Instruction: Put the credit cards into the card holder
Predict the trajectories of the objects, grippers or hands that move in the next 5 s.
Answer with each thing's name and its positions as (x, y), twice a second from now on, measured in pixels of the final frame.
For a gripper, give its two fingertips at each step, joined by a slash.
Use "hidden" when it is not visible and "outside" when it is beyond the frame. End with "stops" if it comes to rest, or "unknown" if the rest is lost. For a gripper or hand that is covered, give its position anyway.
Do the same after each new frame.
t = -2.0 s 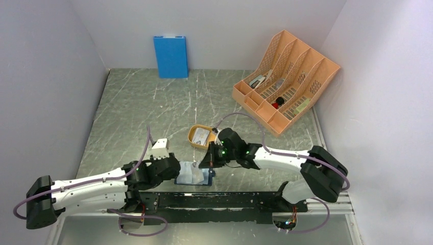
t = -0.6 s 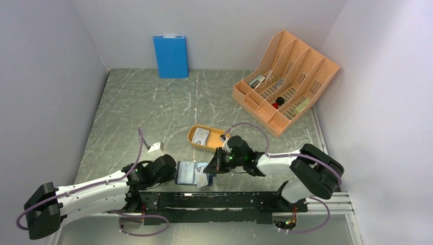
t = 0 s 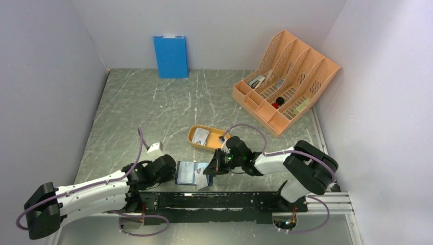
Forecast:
light grey credit card: (201, 179) (200, 178) (199, 177) (197, 175) (196, 174) (196, 172) (197, 172) (197, 172) (196, 171) (193, 172) (190, 173)
robot's right gripper: (204, 172)/(204, 172) (203, 171)/(203, 171) (202, 172)/(202, 172) (199, 169)/(199, 169) (200, 166)/(200, 166) (199, 166)/(199, 166) (201, 166)/(201, 166) (203, 165)/(203, 165) (202, 165)/(202, 165) (199, 166)/(199, 166) (195, 167)/(195, 167)

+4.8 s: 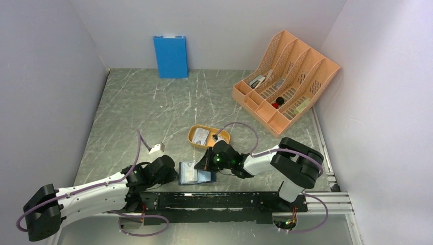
light grey credit card: (190, 173) (191, 174) (190, 174) (189, 174) (188, 175) (188, 175) (194, 174) (200, 173) hidden hidden hidden
robot's left gripper: (176, 174)/(177, 174) (177, 175)/(177, 174) (177, 175)/(178, 175) (173, 176)/(176, 175) (168, 170)/(180, 166) (166, 173)/(177, 168) (169, 178)/(179, 175) (187, 173)/(193, 172) (186, 174)/(188, 174) (180, 175)/(181, 175) (176, 174)/(176, 174)
robot's right gripper: (195, 167)/(195, 167) (193, 168)/(197, 169) (191, 169)/(195, 170) (187, 166)/(197, 167) (206, 164)/(217, 162) (209, 171)/(219, 168) (221, 166)/(221, 166) (218, 161)/(219, 161) (202, 164)/(202, 164) (190, 172)/(193, 171) (190, 169)/(200, 164)

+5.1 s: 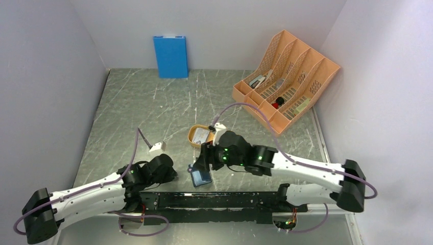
dark blue card holder: (200, 175) (200, 173) (199, 173) (198, 173) (197, 172) (195, 172) (195, 172) (195, 172) (194, 172) (194, 171) (196, 154)
robot's left gripper: (176, 173)/(176, 173) (175, 170)/(177, 169) (175, 169)/(181, 167) (180, 172)/(190, 170) (185, 172)/(188, 172) (186, 172)/(187, 172) (186, 172)/(186, 172) (186, 173)/(186, 173) (186, 173)/(186, 173) (185, 174)/(186, 173) (173, 163)/(185, 160)
robot's right gripper: (194, 165)/(204, 161) (206, 172)/(213, 170) (201, 175)/(208, 172) (199, 174)/(207, 171) (198, 175)/(206, 171) (199, 177)/(209, 173) (202, 176)/(211, 176) (197, 176)/(203, 177) (196, 178)/(201, 178) (195, 179)/(197, 179) (194, 170)/(196, 169)

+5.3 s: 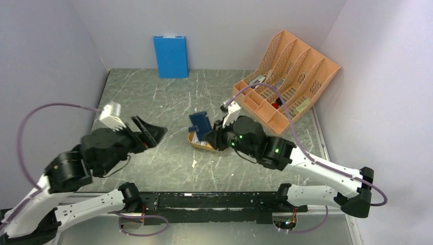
dark blue card holder: (201, 126) (222, 84) (223, 101) (222, 108) (218, 111) (216, 112) (203, 111) (193, 121) (196, 138) (199, 147) (199, 139)
robot's left gripper: (151, 134)/(167, 128) (158, 115)/(175, 112) (186, 106)/(202, 105) (193, 109)/(207, 108) (206, 115)/(220, 113) (208, 113)/(215, 111) (206, 112)/(208, 111) (180, 115)/(182, 117) (193, 140)/(193, 143) (193, 145)/(193, 149) (188, 129)/(190, 155)
robot's right gripper: (204, 136)/(207, 134) (230, 99)/(233, 97) (232, 104)/(235, 103) (234, 109)/(236, 107) (225, 113)/(227, 111) (224, 113)/(226, 112) (209, 118)/(223, 104) (202, 134)/(213, 111) (209, 156)/(204, 134) (207, 152)/(204, 145) (207, 145)/(206, 142)

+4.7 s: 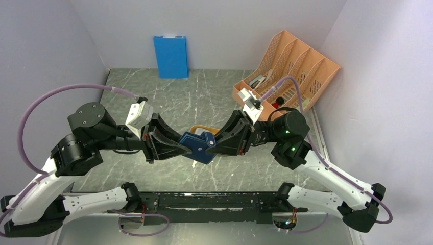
dark blue card holder: (198, 148) (200, 133) (200, 124) (201, 121) (199, 120) (187, 124) (182, 133) (183, 135) stops
robot's left gripper: (193, 145)/(193, 149) (184, 131)/(187, 155) (198, 117)/(201, 135) (202, 119)/(203, 125) (202, 122)/(202, 123) (181, 124)/(182, 125) (182, 134)/(183, 135) stops
robot's right gripper: (205, 148)/(204, 146) (210, 137)/(209, 135) (208, 123)/(208, 122) (209, 121)/(209, 120) (209, 122)/(209, 121) (228, 128)/(230, 122) (206, 132)/(208, 129) (202, 132)/(204, 129) stops

